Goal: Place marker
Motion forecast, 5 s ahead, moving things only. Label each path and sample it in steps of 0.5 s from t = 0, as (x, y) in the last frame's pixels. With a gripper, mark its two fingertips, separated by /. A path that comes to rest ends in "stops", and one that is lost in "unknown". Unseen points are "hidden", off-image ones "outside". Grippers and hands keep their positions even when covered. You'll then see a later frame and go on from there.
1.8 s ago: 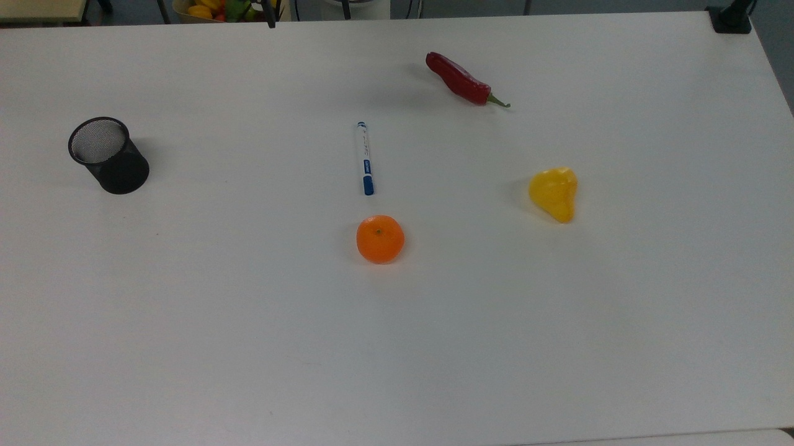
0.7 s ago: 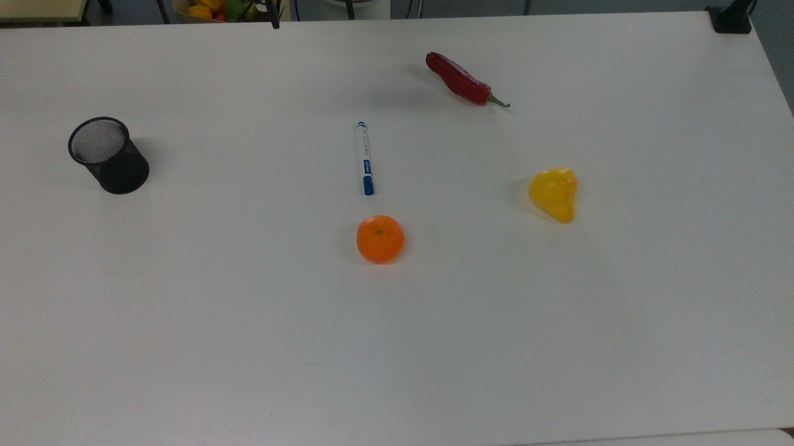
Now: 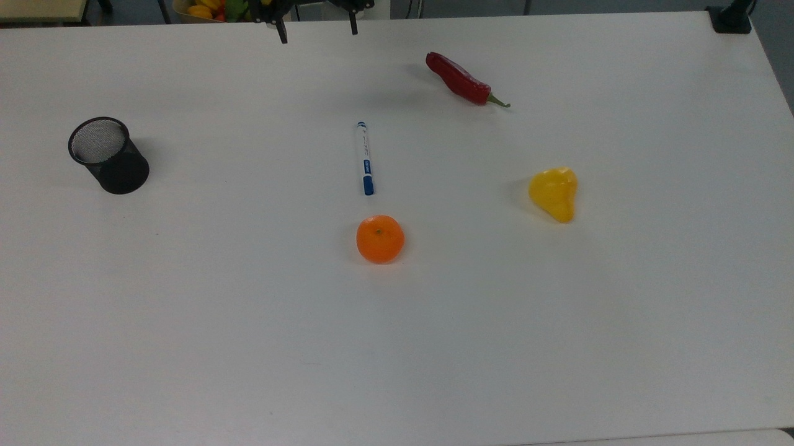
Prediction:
white marker with blue cap: (366, 159) (366, 159) (366, 159) (366, 159) (366, 159) (365, 159) (358, 149) (346, 106) (326, 56) (262, 31) (158, 33)
black two-finger gripper: (284, 42)/(355, 33) (304, 94)/(366, 84) (324, 131)/(383, 125) (337, 160)/(392, 158) (345, 171)/(383, 171) (353, 173)/(372, 173) (352, 163)/(364, 164) (340, 120)/(353, 121) (320, 67)/(334, 69) (253, 38)/(268, 42) (147, 38)/(161, 45)

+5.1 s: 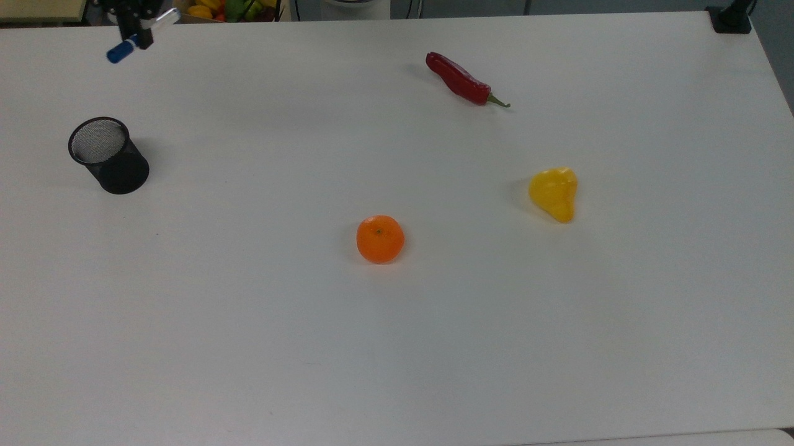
white marker with blue cap: (143, 36) (80, 80) (58, 116) (69, 135) (79, 143) (97, 153) (104, 156) stops
black two-finger gripper: (131, 41)/(144, 48) (68, 83)/(79, 91) (46, 117)/(56, 126) (57, 136)/(67, 144) (66, 143)/(76, 152) (58, 139)/(87, 155) (47, 130)/(96, 154) (32, 109)/(90, 136) (28, 56)/(87, 81) (52, 0)/(110, 17) (238, 0)/(303, 2)

